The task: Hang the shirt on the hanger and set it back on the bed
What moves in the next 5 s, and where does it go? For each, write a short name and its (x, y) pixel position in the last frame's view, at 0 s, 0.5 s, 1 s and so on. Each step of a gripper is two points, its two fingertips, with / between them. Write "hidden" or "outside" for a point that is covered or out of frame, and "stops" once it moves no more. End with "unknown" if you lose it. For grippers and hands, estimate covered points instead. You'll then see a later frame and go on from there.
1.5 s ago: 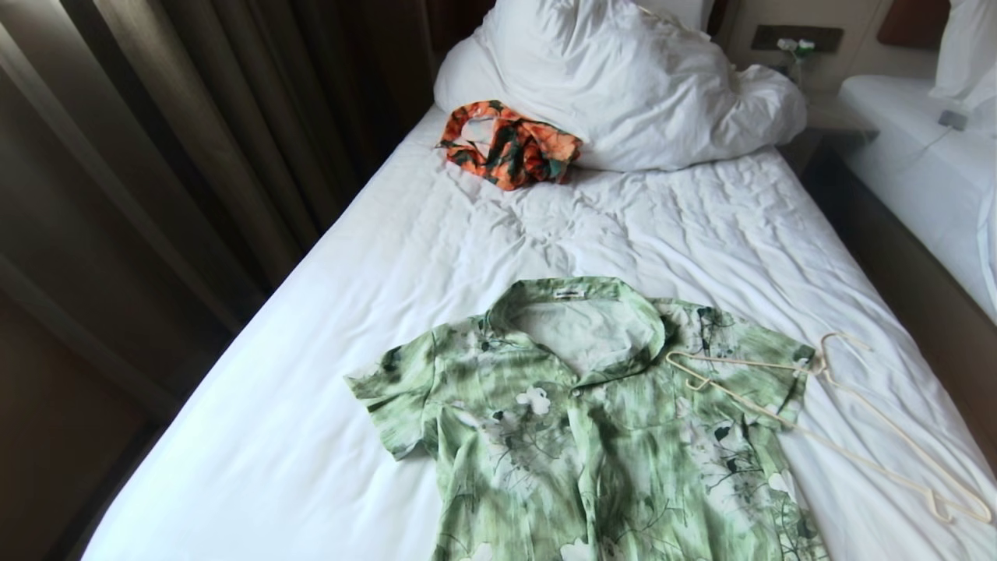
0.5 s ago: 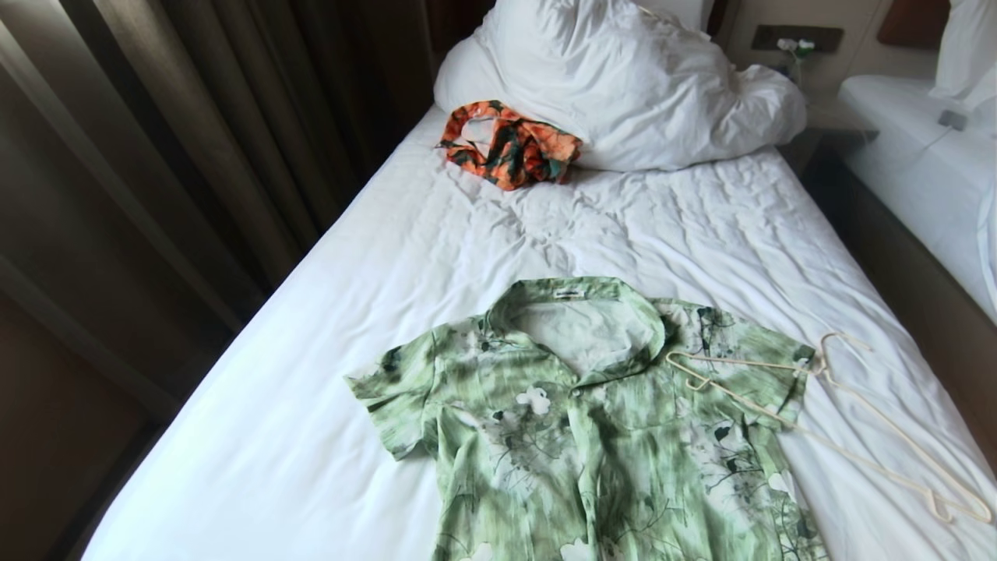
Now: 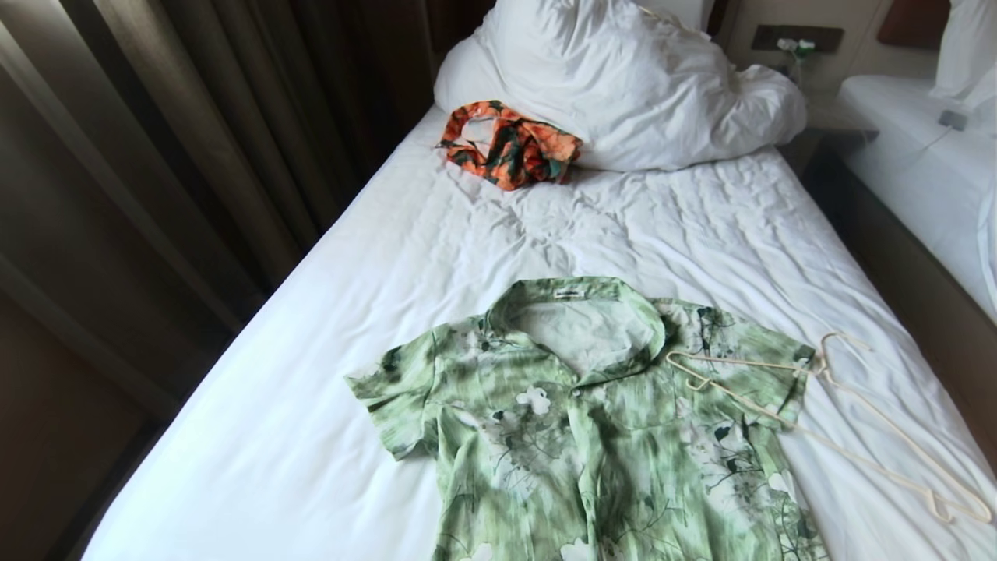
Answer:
robot's right gripper: outside outside (945, 364)/(946, 364) (928, 383)/(930, 383) (969, 426)/(984, 430) (910, 416)/(950, 435) (873, 417)/(903, 444) (859, 412)/(874, 438) (834, 413)/(847, 435) (823, 419)/(831, 432) (837, 418)/(838, 419)

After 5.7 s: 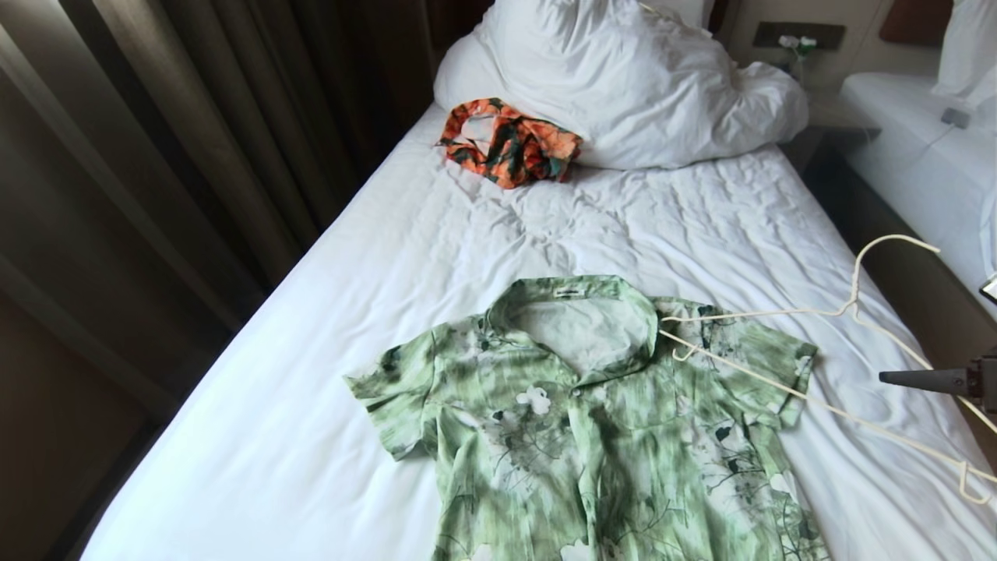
cream wire hanger: (847, 355) (848, 330) (831, 317) (816, 315) (819, 310) (860, 285) (898, 264) (907, 253) (904, 252) (900, 257) (888, 259)
robot's left gripper: outside outside outside outside outside outside (142, 539)/(144, 539) (327, 402)/(328, 402) (456, 337)/(457, 337) (482, 336)/(500, 334) (488, 331)/(524, 326)
robot's right gripper: (874, 371)/(874, 371) (891, 341)/(891, 340) (872, 337)/(872, 334) (841, 340)/(840, 336) (855, 343)/(854, 340) (911, 320)/(910, 317) (946, 299)/(945, 297) (951, 291)/(950, 289) (950, 290)/(949, 287) (941, 294)/(940, 291) (932, 296)/(930, 293)

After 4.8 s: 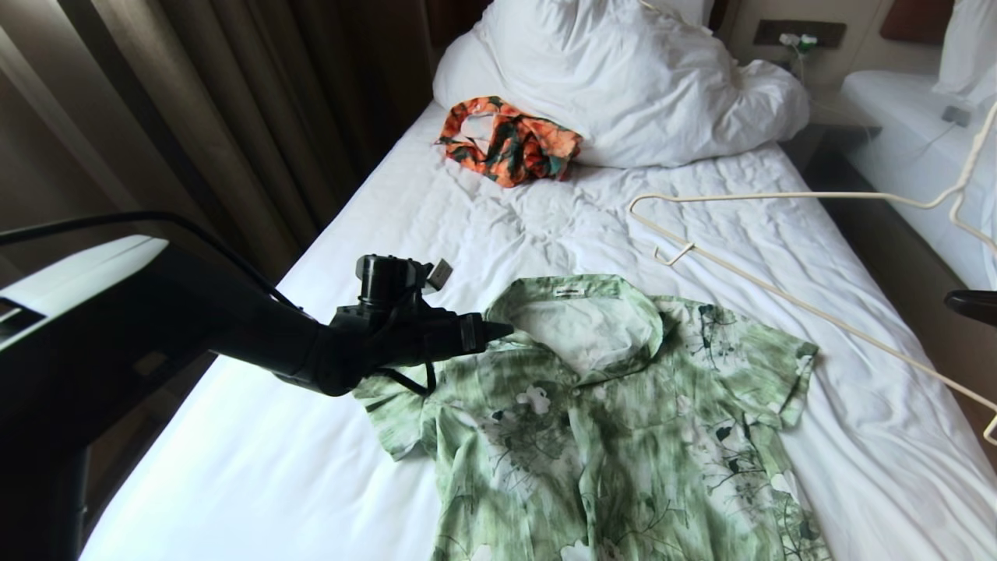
cream wire hanger: (897, 257) (874, 262) (851, 267) (773, 286) (707, 303) (693, 311) (679, 319) (674, 329) (657, 329) (629, 326) (594, 322)
robot's left gripper: (480, 336)/(512, 332) (495, 328)/(533, 324) (515, 314)/(516, 314) (504, 297)/(505, 297) (516, 290)/(518, 290) (525, 276)/(526, 276) (507, 287)/(508, 287) (503, 279)/(504, 279) (541, 271)/(543, 271) (602, 277)/(603, 277) (662, 275)/(665, 275)
robot's right gripper: (938, 294)/(937, 291) (925, 292)/(924, 289) (901, 303)/(900, 301) (805, 312)/(805, 310) (724, 314)/(724, 312) (699, 329)/(699, 327) (714, 339)/(714, 337) (720, 349)/(721, 346) (702, 347)/(702, 344) (673, 357)/(673, 354) (638, 341)/(638, 338)

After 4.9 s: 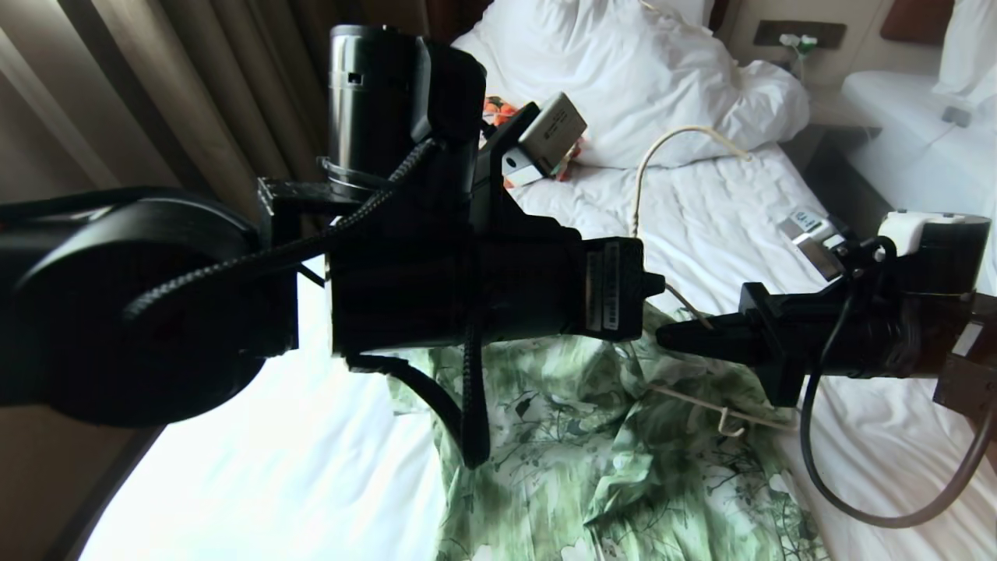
green floral shirt: (594, 427) (570, 423) (527, 418) (520, 419) (514, 420) (507, 421) (500, 421) (485, 423) (477, 425) (475, 426) (465, 432)
cream wire hanger: (604, 319) (564, 327) (527, 323) (527, 320) (527, 317) (526, 315) (522, 318) (509, 326) (501, 331) (498, 332) (494, 337)
robot's left gripper: (656, 285)/(659, 285) (656, 257)/(659, 257) (606, 241)/(609, 241) (600, 251)/(604, 251) (573, 311)/(664, 355) (511, 379)/(627, 473) (419, 425)/(437, 448) (276, 306)/(288, 326) (328, 232)/(364, 304) (413, 236)/(470, 314) (449, 271)/(498, 341)
robot's right gripper: (650, 335)/(649, 332) (608, 373)/(608, 369) (588, 384)/(587, 379) (591, 406)/(589, 400) (591, 395)/(589, 390) (585, 364)/(584, 359) (582, 367)/(581, 362) (572, 383)/(571, 378) (569, 393)/(568, 387) stops

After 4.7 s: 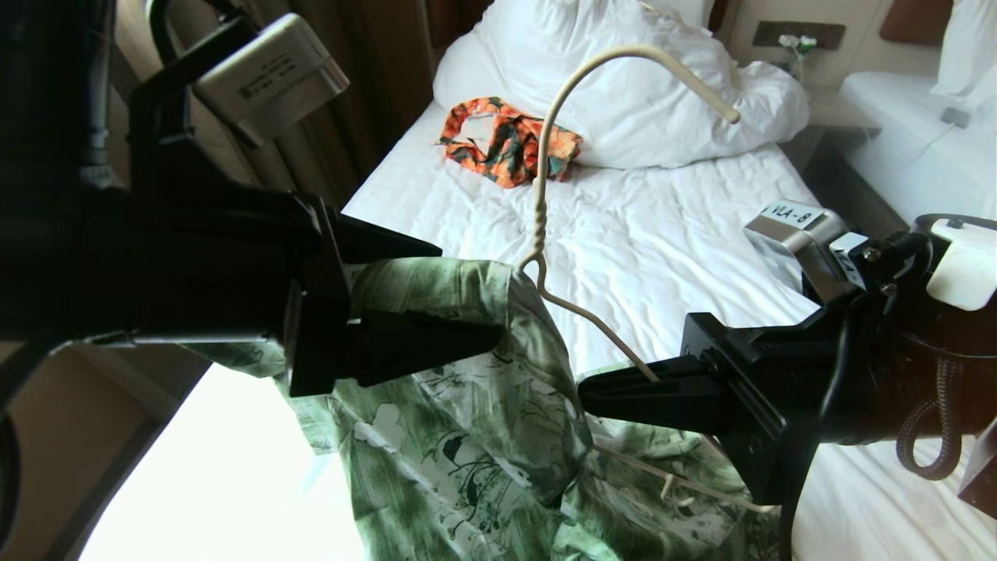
green floral shirt: (475, 427) (457, 435) (438, 444) (420, 452) (407, 452) (393, 452) (405, 464) (434, 484) (472, 504) (518, 511) (531, 509)
cream wire hanger: (498, 332) (491, 341) (483, 350) (474, 357) (463, 339) (452, 321) (462, 337) (472, 386) (503, 424) (555, 440) (562, 441)
robot's left gripper: (435, 254)/(495, 339) (458, 288)/(489, 333) (466, 307)/(475, 320) (461, 289)/(470, 301) (456, 275)/(459, 280) (455, 288)/(458, 293) (460, 297)/(464, 302) (460, 341)/(464, 348) (473, 438)/(476, 448) (538, 420)/(543, 428) (582, 472)/(586, 482)
robot's right gripper: (566, 397)/(565, 391) (566, 395)/(565, 390) (564, 385)/(563, 379) (557, 419)/(554, 355) (553, 300)/(597, 264) (662, 123)/(716, 154) (695, 169)/(735, 179) (702, 288)/(703, 288) (699, 299)/(700, 299) (623, 322)/(624, 322) (599, 317)/(600, 318)

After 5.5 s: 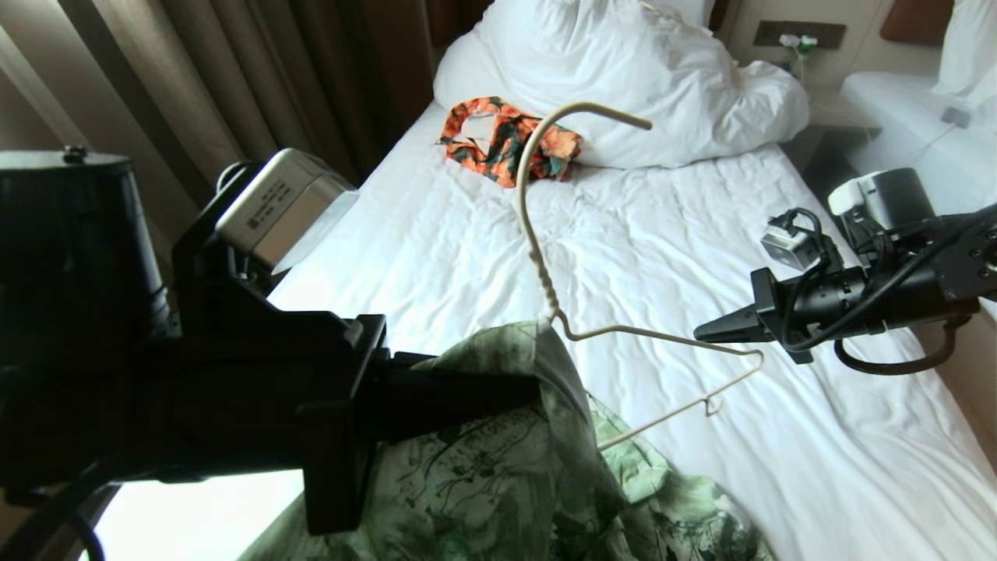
green floral shirt: (506, 486) (503, 464) (527, 418) (538, 365) (547, 316) (539, 317) (544, 413) (541, 464) (549, 484) stops
cream wire hanger: (537, 394) (532, 345) (573, 257) (587, 165) (599, 79) (591, 78) (587, 263) (566, 356) (545, 408) (534, 423) (526, 428)
robot's left gripper: (533, 384)/(536, 389) (527, 326)/(530, 328) (573, 228)/(577, 229) (584, 133)/(588, 133) (589, 20)/(594, 18) (586, 9)/(592, 8) (580, 239)/(584, 241) (553, 351)/(556, 354) (529, 399)/(532, 402) (513, 417)/(516, 420) (507, 422)/(510, 426)
robot's right gripper: (689, 331)/(689, 331) (703, 293)/(704, 294) (732, 254)/(733, 255) (787, 201)/(787, 202) (843, 163)/(843, 164) (880, 150)/(880, 152) (857, 176)/(857, 177) (754, 227)/(754, 227) (652, 277)/(653, 277) (593, 328)/(622, 331) (554, 356)/(600, 356)

